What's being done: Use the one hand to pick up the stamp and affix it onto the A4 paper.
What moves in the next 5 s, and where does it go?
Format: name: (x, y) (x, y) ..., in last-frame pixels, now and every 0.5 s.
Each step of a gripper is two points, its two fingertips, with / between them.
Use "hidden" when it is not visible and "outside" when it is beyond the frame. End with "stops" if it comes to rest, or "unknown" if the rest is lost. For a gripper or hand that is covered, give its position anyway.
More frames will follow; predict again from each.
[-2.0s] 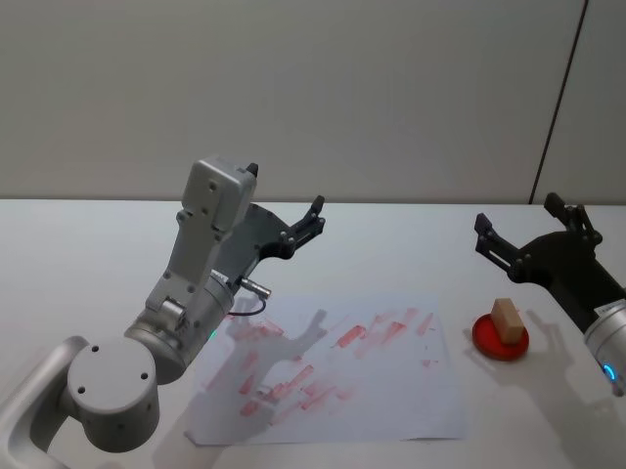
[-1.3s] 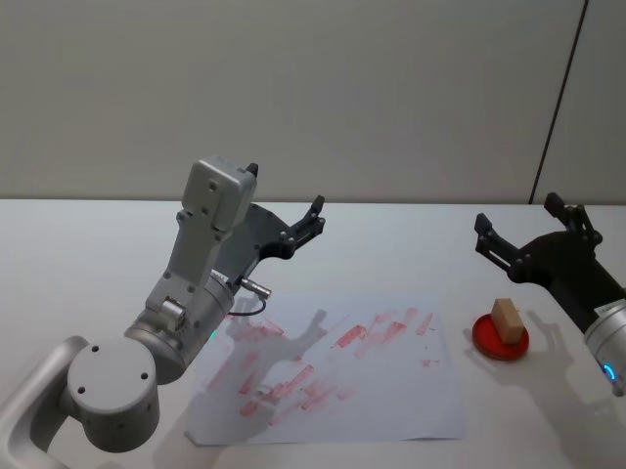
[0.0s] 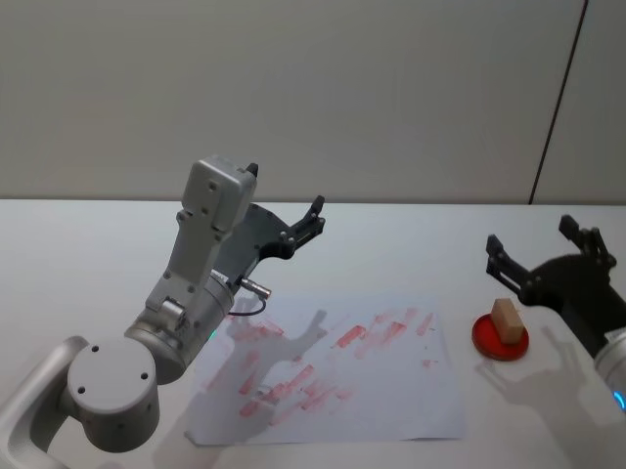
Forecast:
robot's right gripper: (491, 248)/(558, 229) (492, 291)/(559, 274) (466, 315)/(528, 300) (460, 332)/(519, 319) (459, 335)/(518, 323) (457, 336)/(516, 324) (464, 338)/(524, 326) (466, 335)/(526, 323) (466, 330)/(526, 318) (468, 325)/(528, 313) (477, 320)/(519, 311)

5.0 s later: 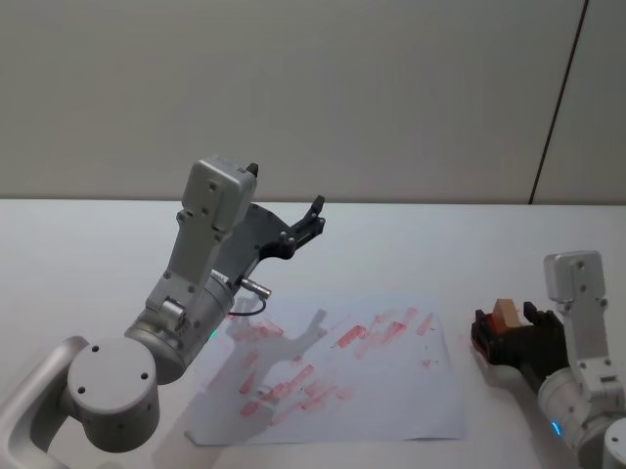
wooden stamp block: (508, 321) (506, 321) (503, 309) (475, 274) (434, 282) (395, 332) (391, 352) (387, 371) (385, 379) (395, 338) (434, 308)
white A4 paper with red marks: (326, 366) (326, 366) (326, 366) (326, 366) (326, 366) (326, 366) (320, 362) (315, 358) (310, 354) stops
robot's right gripper: (477, 320)/(519, 311) (492, 317)/(506, 314) (489, 304)/(503, 301) (464, 266)/(478, 261) (416, 272)/(429, 265) (382, 337)/(393, 329) (388, 407)/(397, 397) (382, 403)/(391, 392) (372, 390)/(380, 380) (382, 335)/(392, 326) (423, 310)/(434, 302)

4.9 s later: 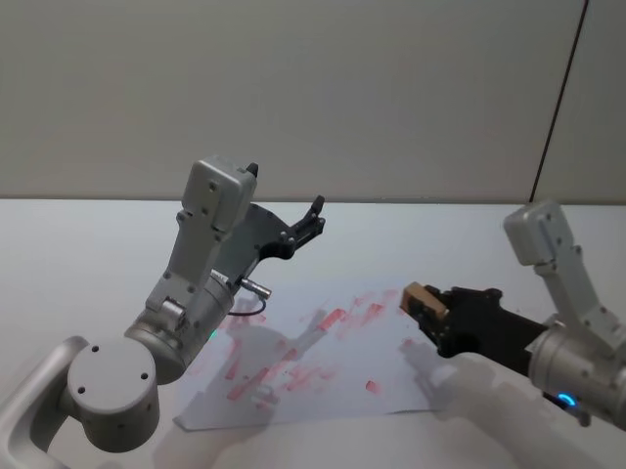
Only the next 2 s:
wooden stamp block: (424, 304) (476, 325) (501, 316) (503, 320) (501, 324)
robot's right gripper: (412, 308)/(423, 300) (465, 328)/(476, 321) (489, 318)/(501, 312) (491, 322)/(503, 315) (477, 331)/(512, 312)

